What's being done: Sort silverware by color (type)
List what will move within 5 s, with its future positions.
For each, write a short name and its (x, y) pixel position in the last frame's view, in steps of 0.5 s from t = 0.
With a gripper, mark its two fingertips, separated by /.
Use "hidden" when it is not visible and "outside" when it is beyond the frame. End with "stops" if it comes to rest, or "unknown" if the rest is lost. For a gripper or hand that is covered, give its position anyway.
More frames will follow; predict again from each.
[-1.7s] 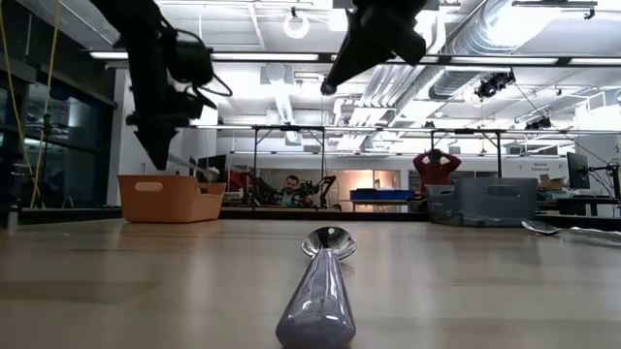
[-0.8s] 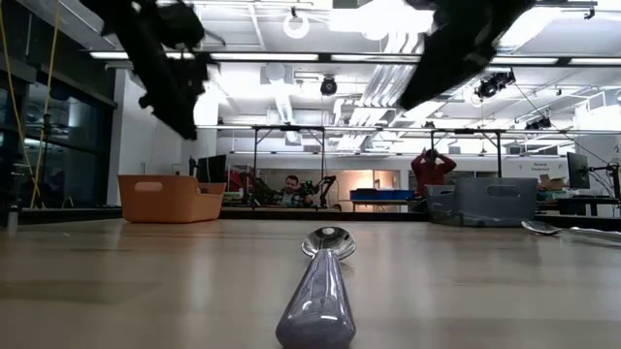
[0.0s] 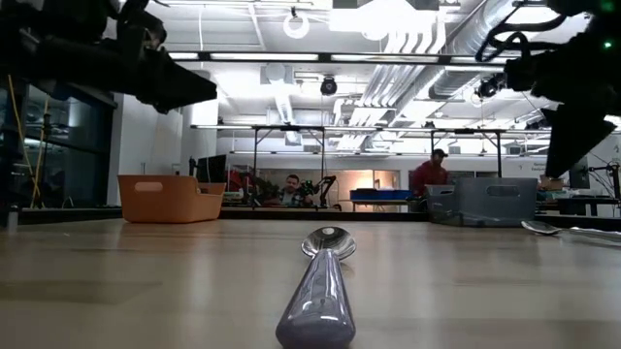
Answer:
silver metal spoon: (574, 232) (577, 232) (579, 233) (545, 177) (503, 128) (475, 150) hidden hidden hidden hidden hidden
robot's right gripper: (552, 175)/(552, 175) (563, 213)/(576, 215) (560, 232)/(574, 233) (543, 218)/(544, 218) (469, 118)/(469, 118) (455, 164)/(455, 164) (458, 194)/(458, 194) (460, 199)/(463, 198) (442, 154)/(448, 154) (388, 129)/(391, 138) (338, 194)/(340, 216)

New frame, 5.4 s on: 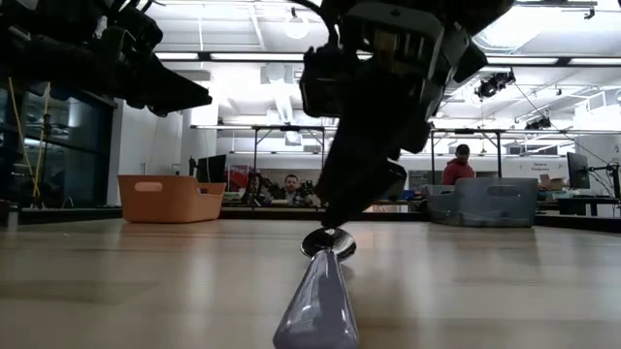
spoon with purple handle: (320, 293) (320, 294) (317, 302) (548, 189) hidden hidden hidden hidden hidden hidden hidden
robot's left gripper: (212, 99)/(208, 94) (211, 101)/(208, 96) (211, 101)/(208, 96) (211, 102)/(207, 96) (211, 101)/(207, 96) (211, 101)/(208, 96) (210, 105)/(206, 100) (200, 95)/(191, 88) (143, 102)/(137, 98) outside outside
robot's right gripper: (322, 193)/(327, 220) (323, 232)/(328, 254) (335, 248)/(335, 249) (462, 136)/(462, 136) outside outside outside (533, 98)/(532, 99) (377, 99)/(377, 99) (366, 97)/(366, 97) (359, 88)/(359, 88)

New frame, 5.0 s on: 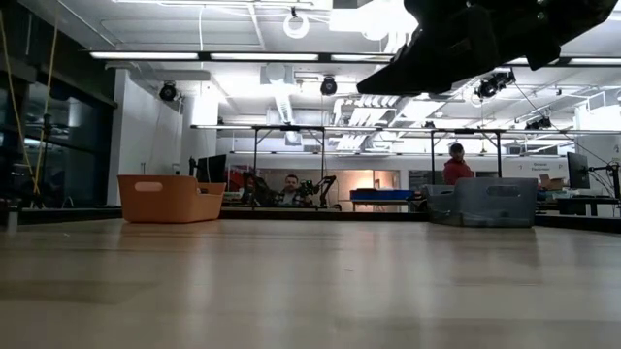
gray plastic knife: hidden hidden hidden hidden hidden hidden (94, 145) (168, 141) (183, 174) (189, 191) hidden
robot's left gripper: outside outside outside outside outside outside (134, 143)/(135, 143) (184, 132)/(184, 132) (189, 174)/(190, 174) (191, 195)/(191, 195) (197, 185)/(201, 186)
robot's right gripper: (359, 88)/(359, 88) (362, 93)/(362, 93) (362, 94)/(362, 94) (362, 94)/(362, 94) (362, 94)/(362, 94) (362, 94)/(362, 94) (362, 95)/(362, 95) (363, 96)/(363, 96) (364, 99)/(364, 99) stops

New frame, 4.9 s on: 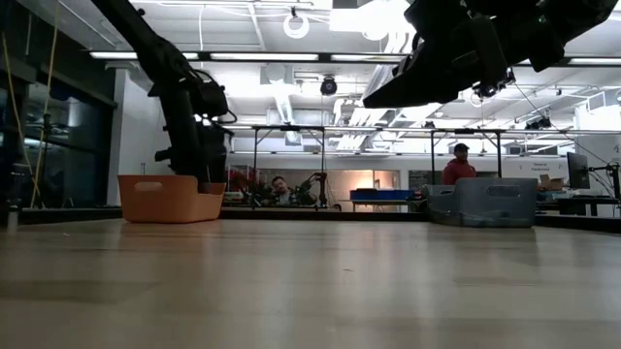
robot's left gripper: (195, 190)/(198, 191) (214, 155)/(217, 155) (225, 100)/(225, 100) (219, 76)/(219, 76) (217, 72)/(217, 72) (200, 79)/(200, 79) (184, 78)/(184, 78) (167, 66)/(167, 66) (167, 76)/(167, 76) (172, 109)/(172, 109) (173, 114)/(173, 114)
robot's right gripper: (366, 104)/(366, 104) (357, 111)/(357, 111) (364, 92)/(364, 92) (436, 85)/(436, 85) (467, 73)/(467, 73) (482, 66)/(482, 66) (482, 72)/(482, 72) (480, 75)/(480, 75) (477, 70)/(477, 70) (471, 99)/(471, 99) (471, 98)/(471, 98)

